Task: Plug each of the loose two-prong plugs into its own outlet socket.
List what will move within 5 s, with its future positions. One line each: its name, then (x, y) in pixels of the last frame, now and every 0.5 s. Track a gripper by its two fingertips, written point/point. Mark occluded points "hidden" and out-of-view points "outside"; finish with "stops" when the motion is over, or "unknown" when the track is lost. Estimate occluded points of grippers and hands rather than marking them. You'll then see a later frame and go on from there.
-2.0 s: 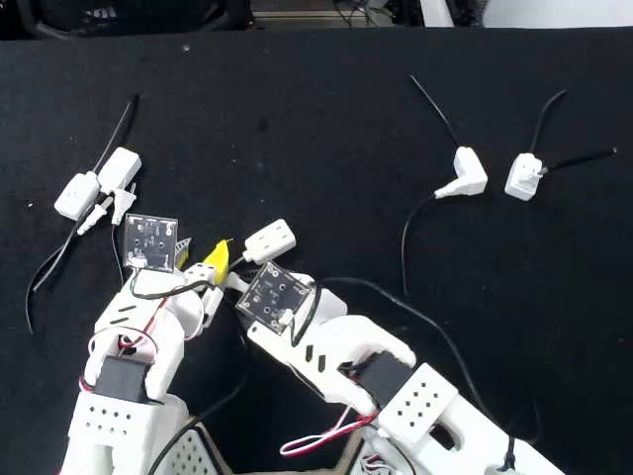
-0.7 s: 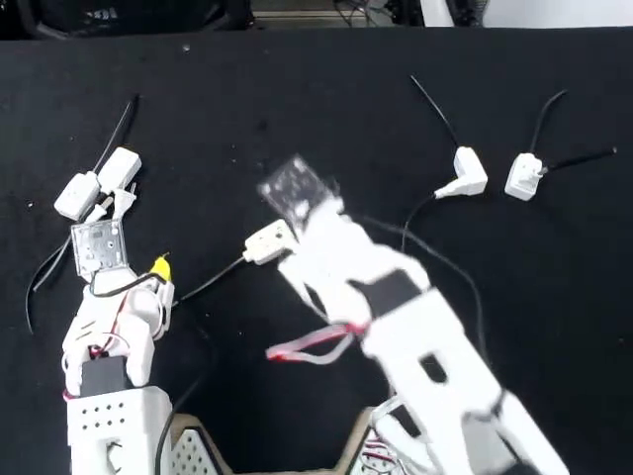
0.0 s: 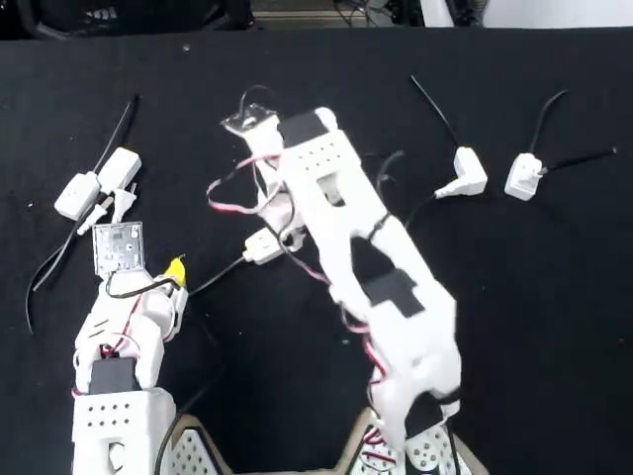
white outlet socket with black cord: (269, 241) (269, 241) (269, 241) (269, 241) (269, 243) (269, 244) (269, 245) (268, 244) (267, 249) (269, 265) (270, 274)
white two-prong plug with black cord: (295, 238) (288, 222) (287, 223) (287, 225) (286, 229) (284, 232) (287, 232) (286, 229) (282, 235) (282, 250) (282, 259)
right gripper: (292, 246)/(297, 231) (285, 229)/(290, 214) (284, 230)/(289, 215) (284, 232)/(289, 217) (283, 236)/(288, 221) (282, 239)/(286, 224) (286, 238)/(289, 224) (284, 236)/(288, 221) (280, 242)/(284, 227) (281, 257)/(283, 242) (280, 266)/(284, 252)

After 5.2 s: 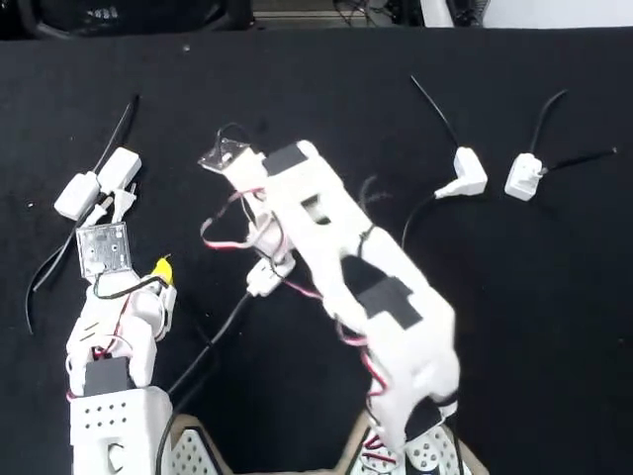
white outlet socket with black cord: (270, 273) (269, 274) (269, 275) hidden hidden hidden (408, 168) (408, 168) (408, 168) hidden (408, 168)
white two-prong plug with black cord: (281, 260) hidden hidden hidden hidden hidden hidden hidden (415, 166) hidden (415, 166)
left gripper: (142, 271)/(165, 257) (110, 276)/(131, 260) (89, 280)/(109, 262) (85, 281)/(105, 263) (81, 282)/(101, 264) (81, 282)/(101, 264) (81, 282)/(101, 264) (81, 282)/(101, 264) (81, 282)/(101, 264) (85, 280)/(105, 262) (82, 271)/(101, 254)
right gripper: (279, 267)/(284, 252) (279, 271)/(280, 255) (280, 275)/(276, 260) (283, 280)/(275, 267) (286, 285)/(274, 273) (369, 212)/(373, 197) (402, 182)/(408, 167) (408, 178)/(423, 156) (429, 145)/(452, 124) (392, 158)/(415, 139) (301, 259)/(321, 240)

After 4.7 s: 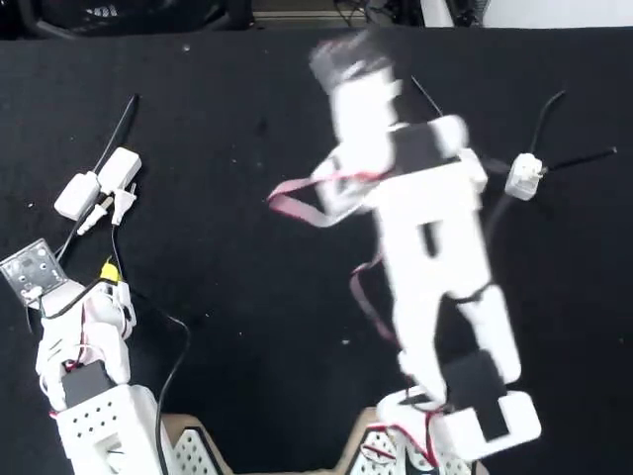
left gripper: (88, 279)/(108, 261) (77, 266)/(97, 249) (44, 223)/(66, 207) (79, 193)/(123, 189) (67, 182)/(103, 188) (67, 178)/(100, 186) (48, 167)/(79, 174) (28, 161)/(57, 166) (59, 187)/(90, 193) (149, 225)/(179, 235) (195, 270)/(224, 280)
right gripper: (357, 182)/(379, 162) (263, 311)/(282, 292) (249, 325)/(267, 306) (247, 321)/(265, 302) (247, 321)/(265, 302) (247, 321)/(265, 302) (247, 321)/(265, 302) (252, 312)/(270, 294) (273, 274)/(294, 258) (284, 265)/(306, 250) (284, 265)/(306, 250)

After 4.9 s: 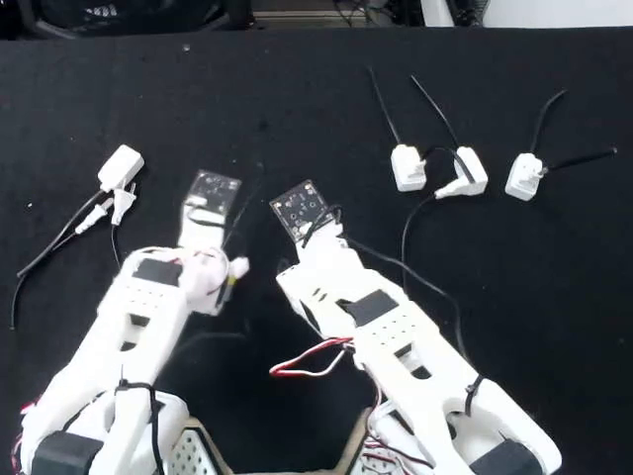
white outlet socket with black cord: hidden (167, 276) (155, 271) (160, 274) (169, 277) (176, 279) (216, 281) (223, 280) (217, 286) (213, 295) (228, 291)
left gripper: (203, 272)/(232, 283) (162, 261)/(189, 269) (139, 258)/(165, 266) (148, 258)/(175, 268) (152, 259)/(180, 268) (130, 261)/(156, 269) (199, 274)/(219, 291) (195, 260)/(215, 273) (179, 251)/(194, 256) (178, 259)/(189, 267) (204, 265)/(214, 280)
right gripper: (284, 265)/(306, 250) (284, 265)/(306, 250) (284, 265)/(306, 250) (284, 265)/(306, 250) (284, 265)/(306, 250) (284, 265)/(306, 250) (284, 265)/(306, 250) (300, 257)/(323, 244) (309, 252)/(332, 240) (318, 247)/(343, 236) (343, 232)/(369, 227)

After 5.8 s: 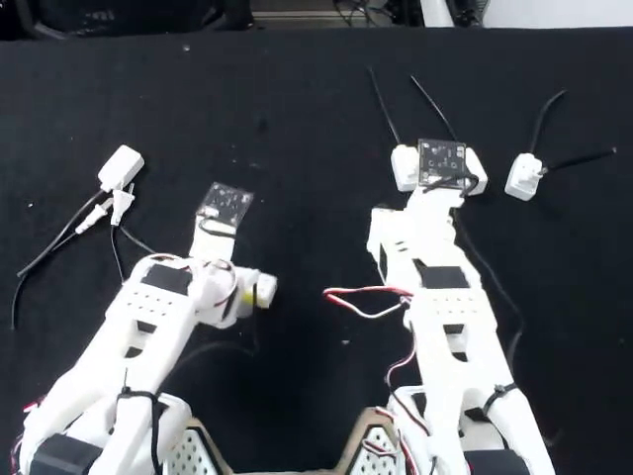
left gripper: (246, 273)/(254, 301) (252, 268)/(262, 293) (250, 269)/(260, 289) (234, 262)/(249, 278) (185, 235)/(208, 247) (136, 207)/(167, 216) (109, 193)/(137, 195) (69, 192)/(82, 195) (57, 188)/(69, 191) (179, 188)/(191, 192) (249, 214)/(261, 219)
right gripper: (382, 210)/(410, 211) (382, 210)/(410, 211) (380, 214)/(409, 214) (373, 225)/(402, 221) (366, 229)/(395, 224) (359, 233)/(387, 227) (355, 236)/(383, 229) (355, 236)/(383, 229) (355, 236)/(383, 229) (367, 231)/(396, 227) (366, 231)/(395, 227)

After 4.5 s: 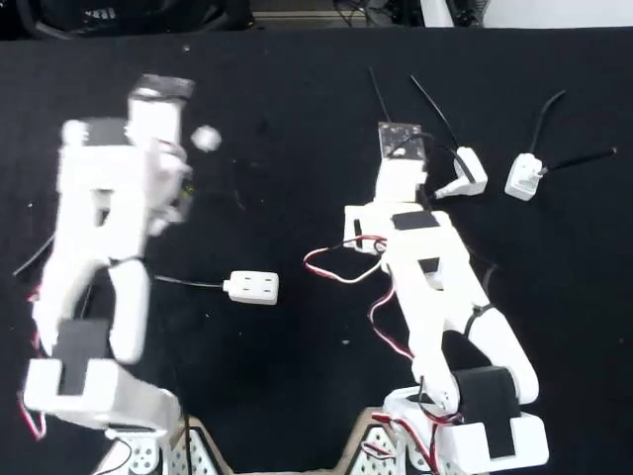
left gripper: (179, 188)/(191, 192) (249, 214)/(261, 219) (191, 229)/(210, 232) (161, 237)/(182, 237) (150, 239)/(170, 235) (139, 242)/(159, 234) stops
right gripper: (367, 231)/(396, 227) (366, 231)/(395, 227) (319, 247)/(347, 239) (289, 255)/(314, 245) (268, 257)/(290, 247) (248, 259)/(267, 249) (249, 253)/(262, 246) (297, 189)/(310, 180) (343, 255)/(345, 240) (355, 278)/(359, 264) (364, 296)/(371, 282)

